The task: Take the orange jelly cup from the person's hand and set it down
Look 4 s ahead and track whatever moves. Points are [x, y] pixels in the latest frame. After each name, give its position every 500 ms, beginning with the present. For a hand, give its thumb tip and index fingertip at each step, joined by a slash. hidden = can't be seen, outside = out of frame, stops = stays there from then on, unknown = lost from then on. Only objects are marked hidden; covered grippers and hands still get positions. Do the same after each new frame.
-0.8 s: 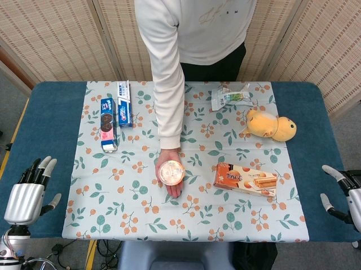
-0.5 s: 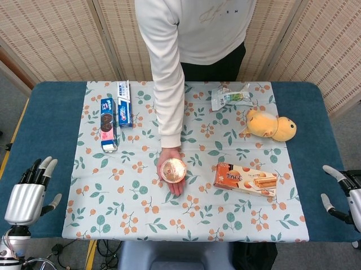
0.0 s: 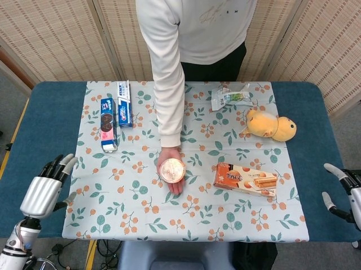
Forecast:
orange jelly cup: [172, 170] [170, 171] [171, 170] [172, 170] [172, 170] [158, 165] [131, 167] [122, 170] [120, 170]
left robot hand: [74, 193]/[76, 159] [118, 194]/[134, 163] [150, 190]/[173, 166] [162, 184]/[186, 163] [164, 182]/[185, 164] [153, 177]/[170, 158] [125, 179]/[142, 159] [117, 183]/[133, 162] [108, 178]/[120, 150]
right robot hand: [324, 193]/[325, 165] [320, 192]/[322, 164] [320, 192]/[321, 164] [321, 192]/[322, 165] [322, 192]/[323, 165] [321, 192]/[321, 164] [318, 191]/[317, 163] [318, 191]/[317, 163] [321, 192]/[321, 164]

